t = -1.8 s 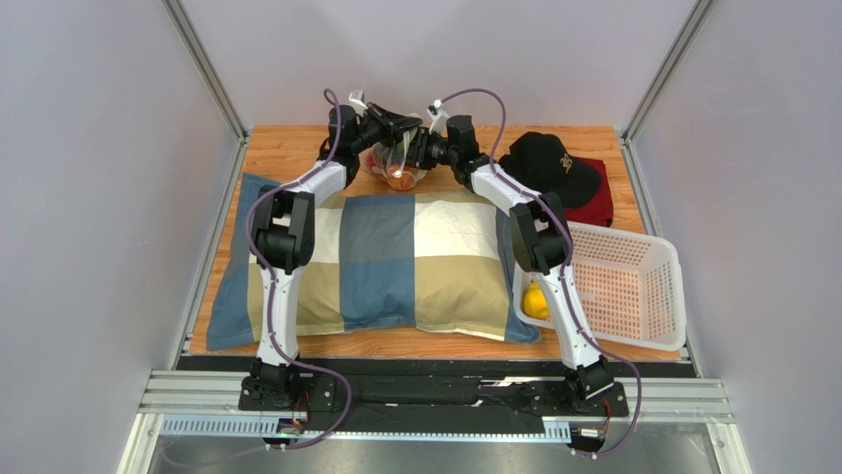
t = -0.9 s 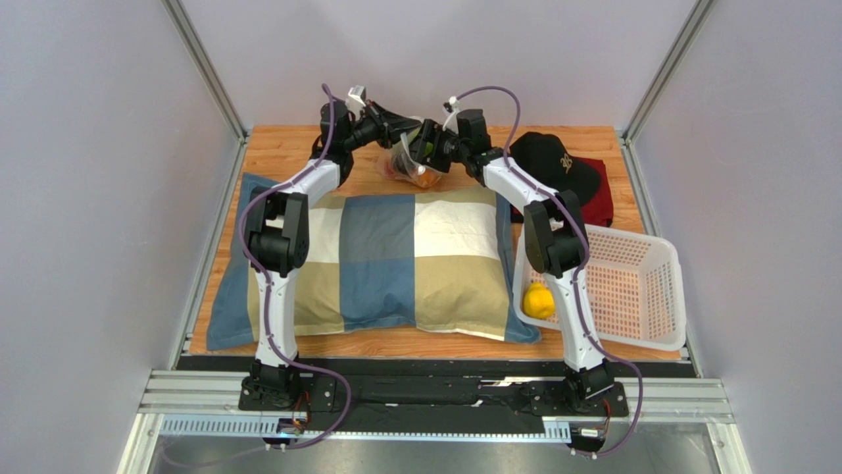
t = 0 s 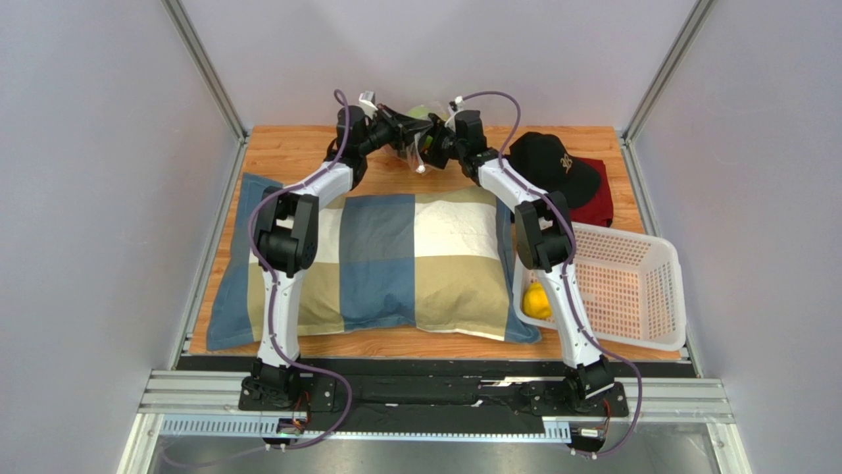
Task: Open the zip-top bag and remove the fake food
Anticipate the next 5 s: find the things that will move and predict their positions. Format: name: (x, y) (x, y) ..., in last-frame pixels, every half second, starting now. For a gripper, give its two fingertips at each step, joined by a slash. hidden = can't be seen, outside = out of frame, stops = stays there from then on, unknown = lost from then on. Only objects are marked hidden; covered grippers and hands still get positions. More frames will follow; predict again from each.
clear zip-top bag: (421, 136) (430, 145) (428, 141) (426, 143) (424, 155) (442, 158) (446, 157) (441, 157) (433, 152) (416, 149) (420, 150)
dark purple plum: hidden hidden hidden hidden (432, 149) (433, 134) (437, 135) (433, 136) (439, 137) (551, 236) (570, 274)
orange fruit: hidden hidden hidden hidden (441, 171) (453, 164) (455, 169) (449, 172) (441, 171) (421, 168) (428, 170)
green grape bunch: hidden hidden hidden hidden (413, 161) (427, 163) (430, 165) (423, 163) (426, 153) (403, 150) (411, 150)
green apple: (418, 120) (426, 126) (422, 123) (422, 124) hidden hidden hidden hidden hidden (413, 144) (420, 145)
red apple: hidden hidden hidden (400, 157) (406, 171) (440, 183) (438, 186) (427, 186) (421, 186) (392, 177) (398, 182)
yellow-green fake fruit: hidden (447, 129) (443, 123) (442, 122) hidden hidden hidden hidden hidden (426, 141) (433, 145)
robot's left gripper: (433, 123)/(433, 123) (451, 141)/(451, 141) (448, 138)/(448, 138) (440, 131)/(440, 131) (424, 120)/(424, 120) (420, 122)/(420, 122) (427, 122)/(427, 122) (426, 120)/(426, 120) (417, 117)/(417, 117) (412, 109)/(412, 109) (414, 107)/(414, 107)
robot's right gripper: (400, 147)/(416, 158) (406, 163)/(423, 178) (405, 153)/(419, 166) (410, 156)/(422, 166) (419, 149)/(435, 157) (425, 132)/(441, 144) (427, 129)/(440, 148) (425, 125)/(433, 148) (429, 121)/(441, 142) (547, 230)/(569, 245) (544, 269)/(579, 292)

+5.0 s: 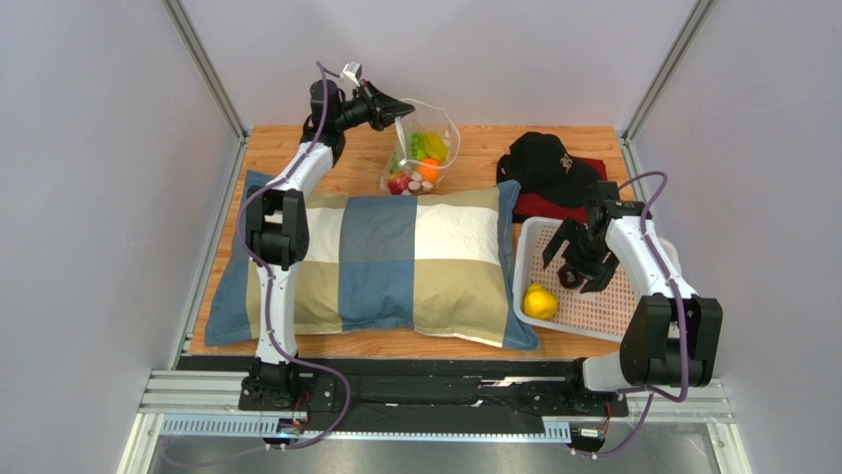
clear zip-top bag: (421, 150) (428, 155) (433, 159) (433, 163) (433, 163) (431, 163) (439, 160) (458, 157) (449, 155) (436, 147) (430, 142)
dark purple plum: (571, 276) (607, 282) (634, 287) stops
orange fruit: (429, 170) (436, 175) (442, 179) (446, 182) (445, 183) (443, 181) (443, 171) (447, 143) (433, 108) (503, 168) (551, 238)
green grape bunch: (412, 150) (423, 154) (433, 158) (420, 164) (420, 162) (418, 161) (423, 162) (451, 169) (442, 164) (429, 156) (424, 152)
green apple: (421, 145) hidden hidden hidden hidden hidden hidden (463, 169) (453, 164) (435, 162) (428, 161)
red apple: (399, 183) (404, 184) (409, 186) (417, 187) (417, 187) (414, 186) (420, 186) (453, 187) (445, 186) (424, 185) (415, 184)
yellow-green fake fruit: (434, 145) (444, 156) (453, 166) hidden hidden hidden hidden (472, 159) (458, 147) (443, 144) (435, 142)
robot's left gripper: (414, 107)/(414, 107) (423, 113)/(423, 113) (436, 121)/(436, 121) (438, 116)/(438, 116) (442, 119)/(442, 119) (442, 121)/(442, 121) (434, 120)/(434, 120) (433, 127)/(433, 127) (429, 121)/(429, 121) (419, 109)/(419, 109) (418, 112)/(418, 112)
robot's right gripper: (545, 268)/(580, 290) (477, 178)/(505, 186) (439, 163)/(448, 164) (433, 171)/(449, 172) (433, 174)/(460, 174) (431, 176)/(455, 177) (433, 161)/(458, 167) (438, 133)/(460, 146) (423, 93)/(439, 109) (484, 127)/(506, 143) (547, 250)/(577, 263)

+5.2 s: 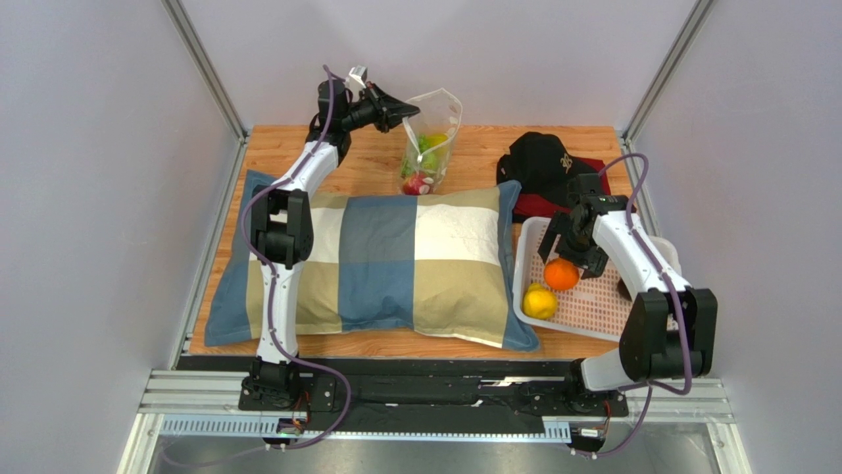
clear zip-top bag: (430, 141) (431, 143) (432, 150) (433, 156) (429, 158) (419, 158) (423, 155) (434, 154) (441, 154) (426, 149) (416, 144)
green grape bunch: (425, 151) (425, 154) (422, 161) (418, 164) (412, 164) (404, 158) (415, 149) (419, 130) (421, 109) (471, 148) (548, 257)
green apple: (429, 161) (431, 163) (434, 167) (437, 170) hidden hidden (429, 165) (436, 168) (443, 172) (424, 166) (410, 163)
red apple: (417, 184) (418, 185) (418, 187) (417, 187) (413, 185) (407, 183) (407, 183) (419, 185) (432, 187) (415, 185) (394, 183)
yellow-green fake fruit: (435, 142) (437, 145) (439, 153) (441, 155) hidden hidden hidden hidden (453, 163) (431, 152) (420, 143)
robot's left gripper: (418, 109)/(418, 109) (419, 111)/(419, 111) (429, 119)/(429, 119) (432, 121)/(432, 121) (428, 120)/(428, 120) (424, 123)/(424, 123) (414, 125)/(414, 125) (409, 128)/(409, 128) (420, 128)/(420, 128) (407, 114)/(407, 114) (409, 115)/(409, 115)
robot's right gripper: (545, 262)/(580, 277) (518, 194)/(552, 205) (438, 132)/(450, 135) (430, 146)/(436, 147) (408, 156)/(429, 162) (408, 156)/(410, 157) (419, 150)/(420, 151) (427, 128)/(428, 129) (427, 91)/(428, 91) (499, 131)/(500, 132) (552, 258)/(563, 261)

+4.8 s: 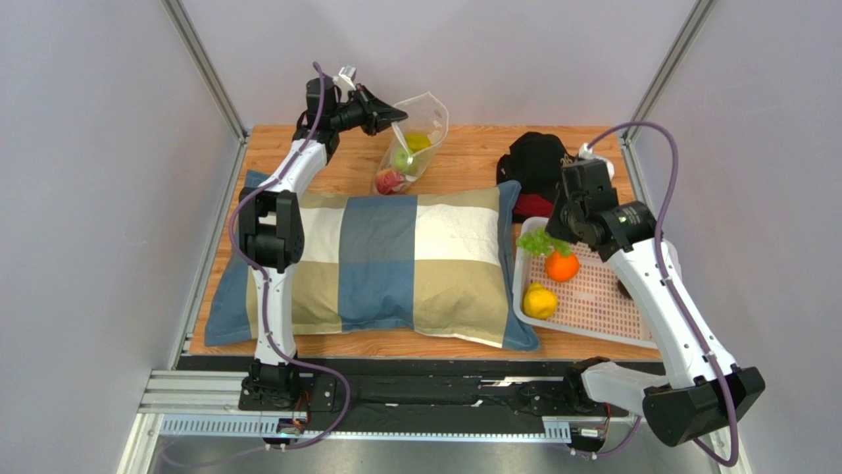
clear zip-top bag: (413, 144) (422, 144) (424, 147) (429, 159) (427, 160) (425, 162) (415, 165) (413, 163) (430, 159) (446, 163) (441, 165)
green grape bunch: (543, 244) (558, 287) stops
green apple: (407, 162) (418, 165) (420, 168) (421, 172) (423, 170) (416, 169) (409, 167) (407, 164) (420, 163) (438, 167) (436, 165)
red apple: (391, 182) (401, 184) (404, 187) (407, 188) (406, 188) (402, 187) (396, 185) (393, 183) (404, 184) (422, 185) (421, 184)
yellow-green fake fruit: (417, 142) (426, 146) (428, 151) (438, 158) (438, 161) (431, 158) (419, 157) (417, 155) (432, 159) (451, 171) hidden
robot's left gripper: (407, 115)/(407, 115) (412, 115)/(412, 115) (418, 124)/(418, 124) (430, 127)/(430, 127) (431, 125)/(431, 125) (433, 126)/(433, 126) (433, 135)/(433, 135) (424, 133)/(424, 133) (442, 112)/(442, 112) (442, 136)/(442, 136) (434, 136)/(434, 136)
robot's right gripper: (549, 229)/(551, 229) (532, 233)/(569, 242) (440, 146)/(462, 149) (429, 137)/(435, 138) (430, 155)/(438, 156) (414, 166)/(438, 169) (407, 165)/(421, 169) (426, 155)/(426, 155) (430, 155)/(432, 156) (438, 164)/(462, 170) (423, 167)/(448, 174)

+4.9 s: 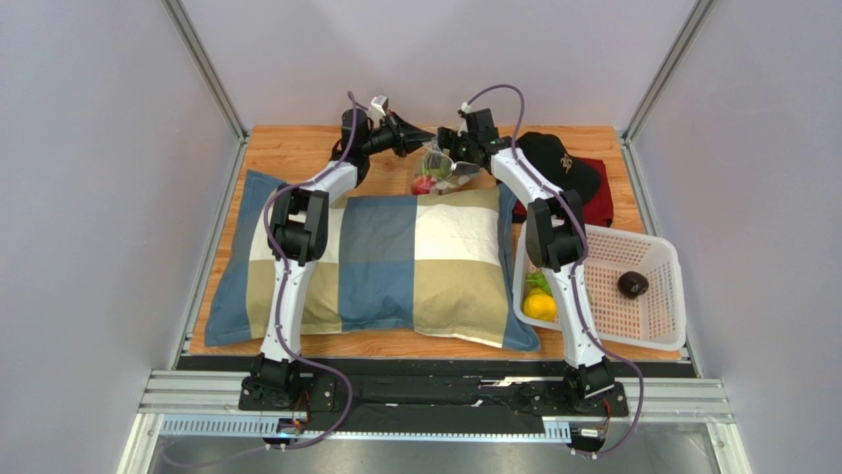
clear zip-top bag: (443, 166) (436, 163) (451, 161) (460, 158) (464, 153) (464, 158) (455, 165) (447, 166) (453, 163) (425, 149) (433, 142)
green apple: (437, 166) (435, 163) (446, 155) (454, 147) (459, 141) (455, 148) (446, 150) (437, 152) (439, 130) (458, 137) (559, 252)
red apple: (422, 184) (418, 182) (436, 185) (447, 186) (451, 179) (444, 186) (433, 187) (420, 184) (449, 184) (400, 178) (418, 180)
yellow-green fake fruit: hidden hidden hidden (465, 165) (469, 165) (464, 174) (455, 178) (445, 177) (467, 168) (420, 155) (434, 161)
robot's left gripper: (436, 136)/(436, 136) (433, 142)/(433, 142) (431, 140)/(431, 140) (432, 127)/(432, 127) (446, 123)/(446, 123) (446, 131)/(446, 131) (446, 128)/(446, 128) (445, 131)/(445, 131) (438, 129)/(438, 129) (426, 114)/(426, 114) (422, 117)/(422, 117)
robot's right gripper: (426, 168)/(452, 174) (417, 162)/(437, 170) (428, 160)/(451, 168) (436, 146)/(461, 154) (446, 133)/(468, 151) (442, 140)/(460, 163) (430, 144)/(447, 167) (421, 154)/(441, 172) (426, 133)/(450, 139) (445, 137)/(468, 150) (542, 248)/(573, 263)

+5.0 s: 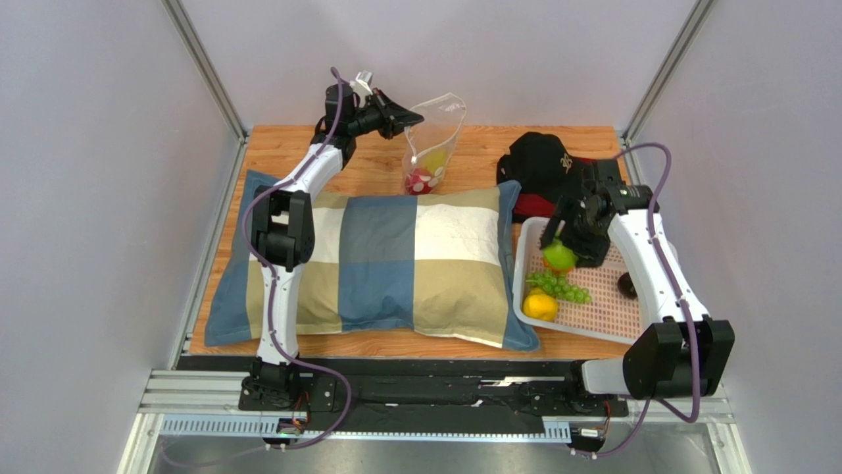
clear zip-top bag: (433, 142) (433, 141) (433, 142) (435, 149) (430, 152) (440, 153) (440, 154) (439, 158) stops
green apple: (560, 254) (605, 271) hidden (598, 273) stops
robot's left gripper: (422, 117)/(422, 117) (422, 113)/(422, 113) (424, 109)/(424, 109) (431, 115)/(431, 115) (437, 110)/(437, 110) (442, 121)/(443, 117) (398, 125)/(398, 125) (414, 161)/(414, 161) (417, 168)/(417, 168) (419, 170)/(419, 170) (413, 167)/(416, 164)
robot's right gripper: (542, 248)/(573, 263) (562, 240)/(600, 260) (479, 145)/(498, 152) (432, 133)/(437, 135) (430, 157)/(437, 159) (441, 157)/(451, 161) (434, 153)/(448, 159) (426, 161)/(442, 168) (417, 170)/(435, 179) (411, 171)/(429, 183) (421, 169)/(437, 179)

